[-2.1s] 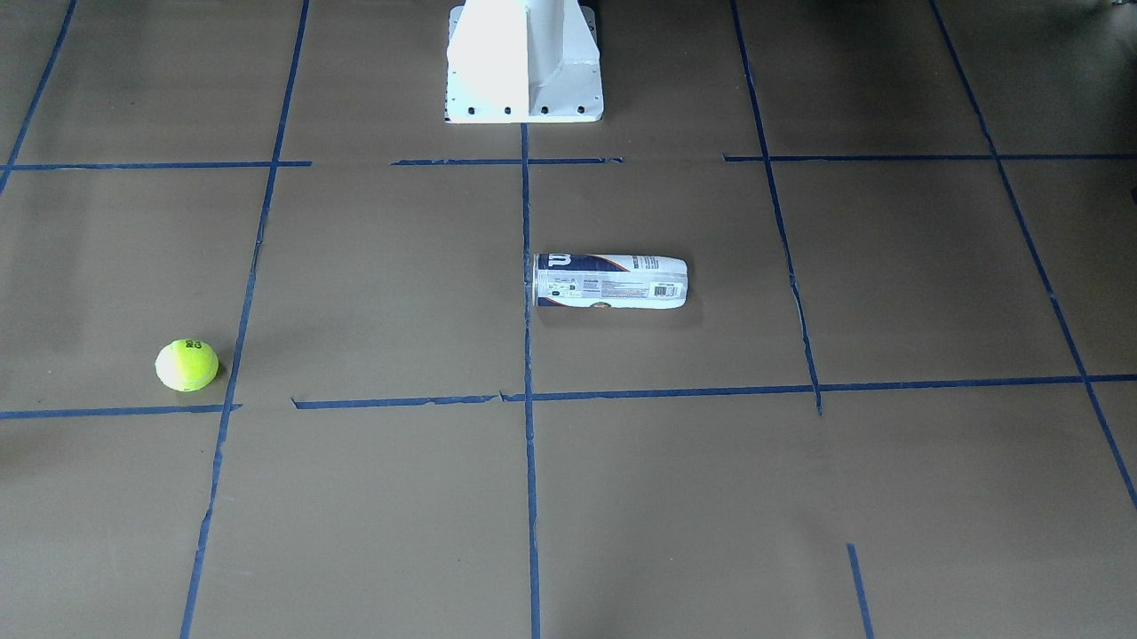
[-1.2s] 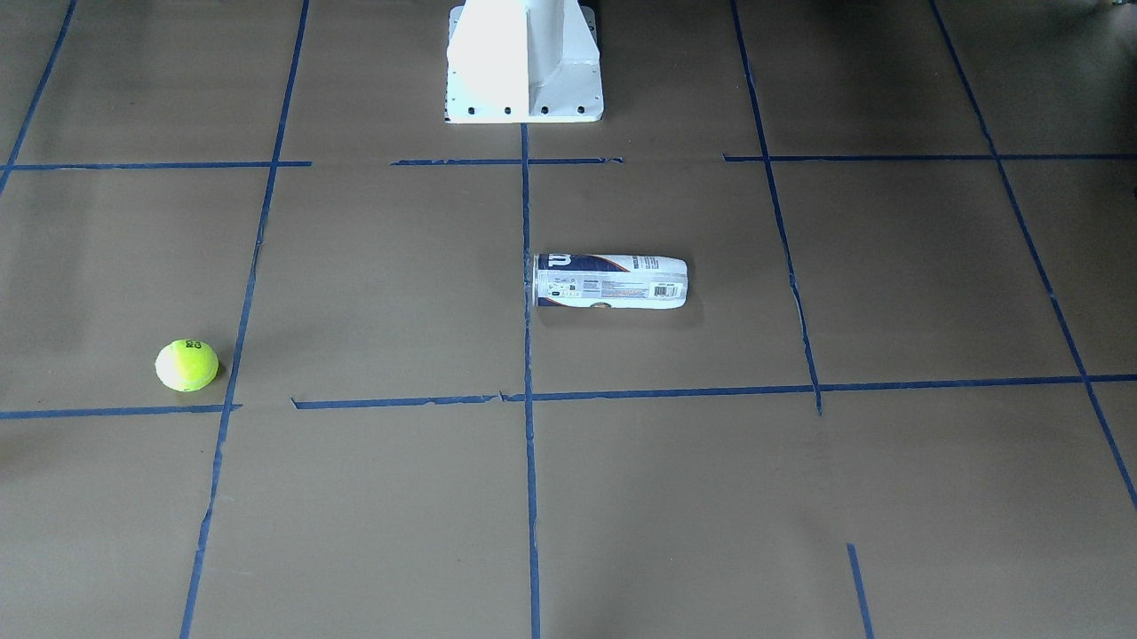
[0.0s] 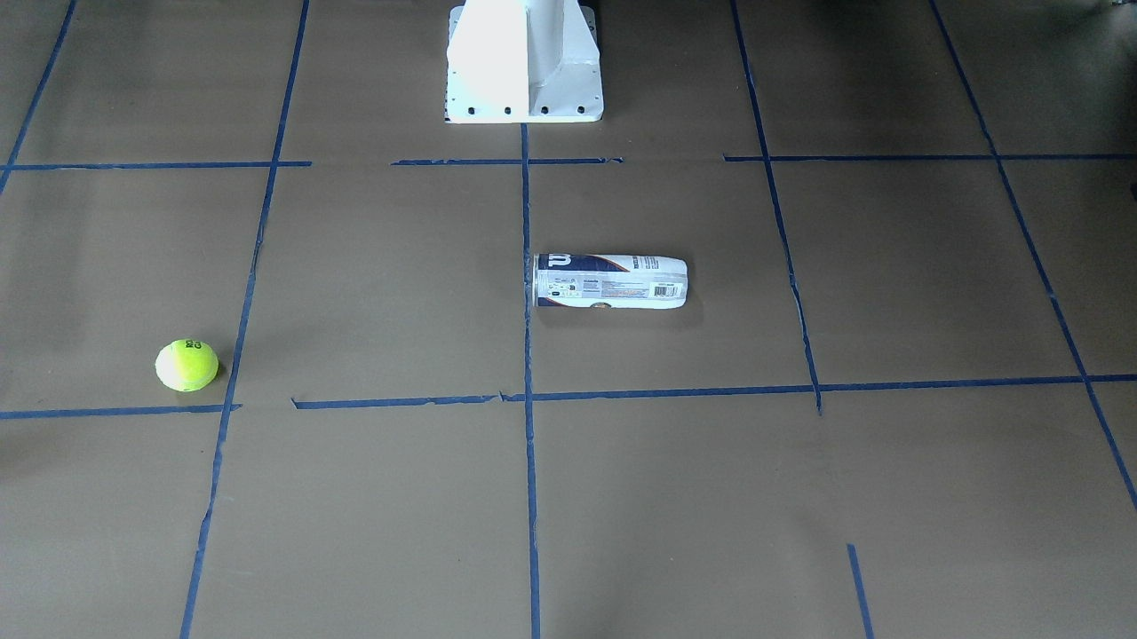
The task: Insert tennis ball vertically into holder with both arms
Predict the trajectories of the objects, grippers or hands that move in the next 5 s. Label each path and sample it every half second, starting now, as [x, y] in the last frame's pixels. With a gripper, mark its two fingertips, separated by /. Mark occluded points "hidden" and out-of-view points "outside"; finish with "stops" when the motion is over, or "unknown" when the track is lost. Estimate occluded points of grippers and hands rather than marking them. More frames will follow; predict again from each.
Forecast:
white tennis ball can: [609, 280] [609, 280] [609, 280] [609, 280] [609, 280] [609, 280] [609, 280] [609, 280] [609, 280] [592, 274] [565, 264]
robot's left gripper: outside/[1135, 193] outside/[1088, 194] [1002, 249]/[936, 212] [762, 255]/[716, 202] [629, 259]/[599, 206] [575, 269]/[563, 219] [558, 276]/[555, 229] [555, 289]/[553, 242] [557, 302]/[555, 256] [559, 309]/[557, 266] [559, 310]/[558, 277]

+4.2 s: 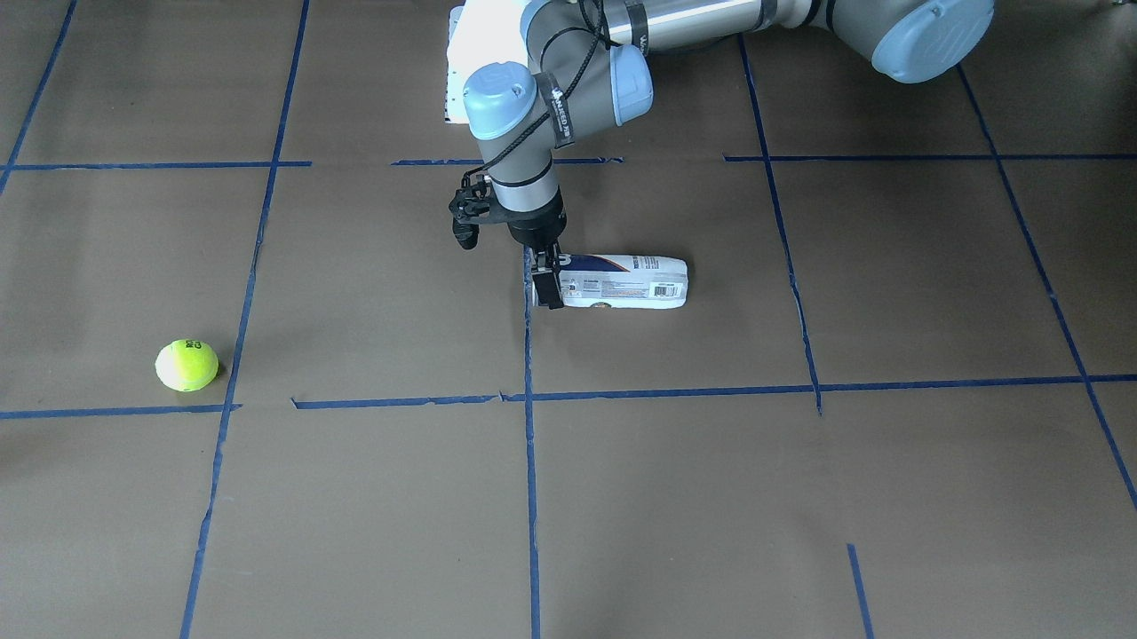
white tennis ball can: [609, 280] [583, 271] [557, 261] [531, 251] [524, 252] stops
robot's left gripper: [558, 306]/[556, 260] [561, 309]/[559, 268] [547, 308]/[546, 276] [498, 278]/[481, 246] [494, 269]/[457, 235] [509, 271]/[468, 237] [519, 269]/[479, 237] [526, 268]/[485, 235] [531, 266]/[484, 229] stops
robot's right gripper: outside outside outside outside outside outside outside [48, 305]/outside [120, 325]/[41, 344] [175, 332]/[101, 349] [210, 349]/[138, 367]

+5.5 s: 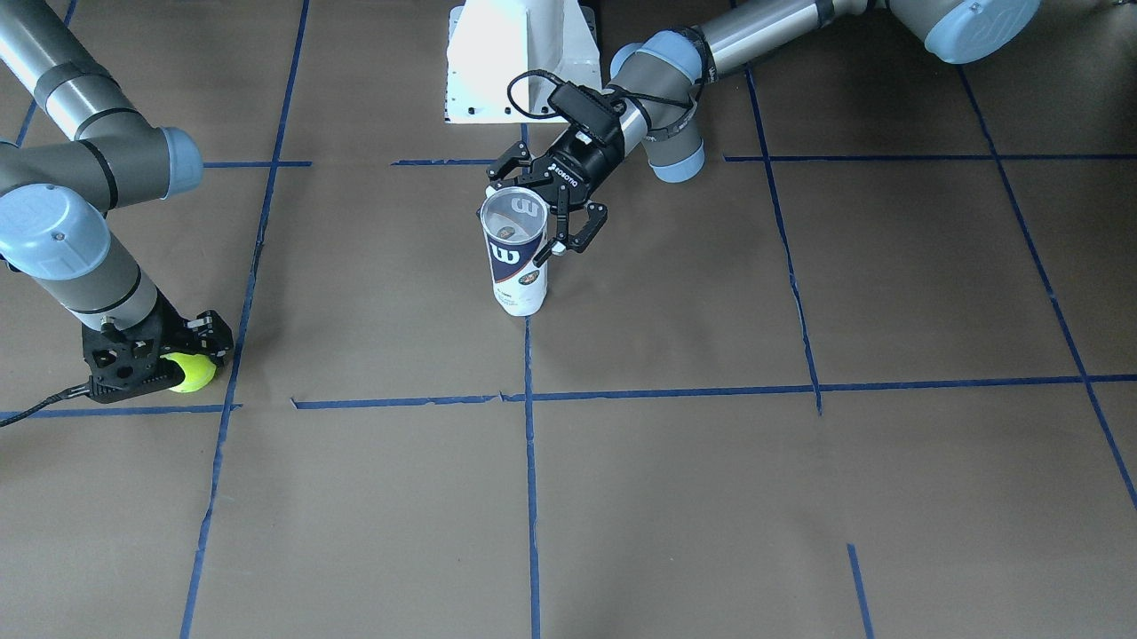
yellow tennis ball: [187, 364] [269, 308] [352, 251] [426, 205] [469, 192] [506, 181] hidden hidden hidden hidden hidden
robot's right gripper: [218, 364]/[153, 380] [237, 351]/[185, 367] [333, 270]/[278, 286] [475, 197]/[422, 213] [527, 174]/[475, 190] [539, 184]/[487, 199] [544, 188]/[478, 206] [540, 188]/[466, 208] [410, 254]/[333, 269] [172, 345]/[78, 361] outside

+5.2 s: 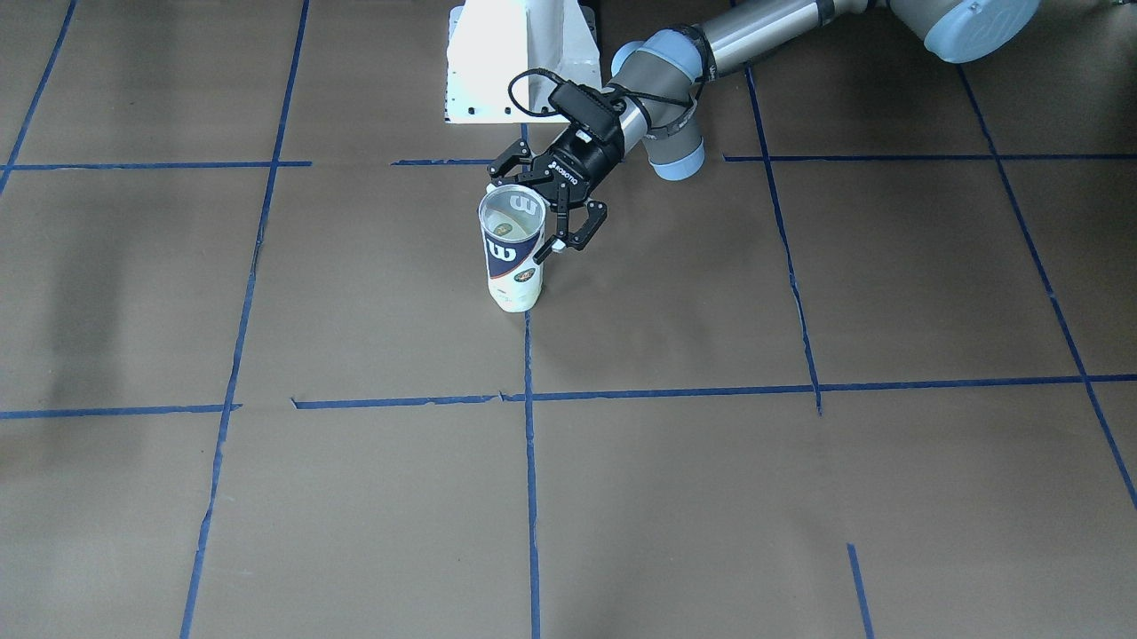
yellow tennis ball: hidden hidden hidden hidden hidden hidden hidden [324, 244] [462, 181] [495, 175] [506, 195]
robot's right gripper: outside outside outside outside outside outside [118, 363]/[51, 372] [379, 243]/[326, 247] [505, 180]/[456, 184] [526, 177]/[478, 182] [528, 184]/[480, 187]

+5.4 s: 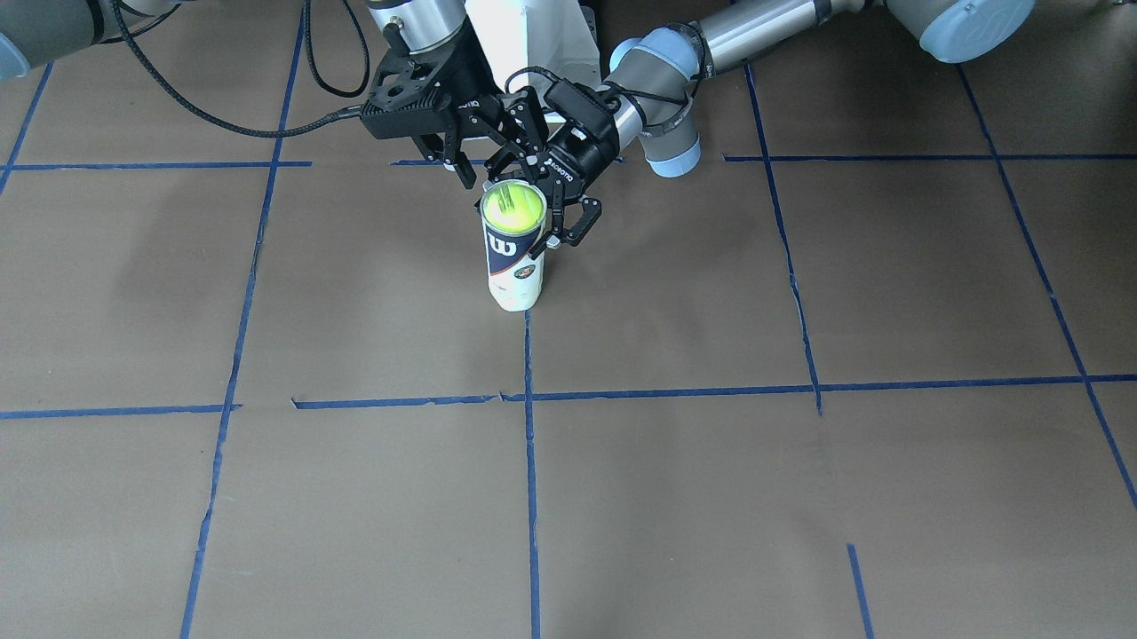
yellow tennis ball: [513, 209] [510, 254] stops
robot's left gripper: [527, 257]/[478, 216] [527, 257]/[477, 215] [525, 256]/[476, 213] [511, 225]/[458, 176] [522, 205]/[461, 149] [612, 279]/[538, 229] [766, 384]/[690, 344] [936, 409]/[859, 380] outside/[1074, 349] outside outside
robot's right gripper: [534, 180]/[475, 185] [536, 179]/[474, 184] [530, 180]/[463, 186] [422, 221]/[351, 220] [303, 255]/[231, 253] [185, 289]/[107, 287] [68, 328]/outside outside outside outside outside

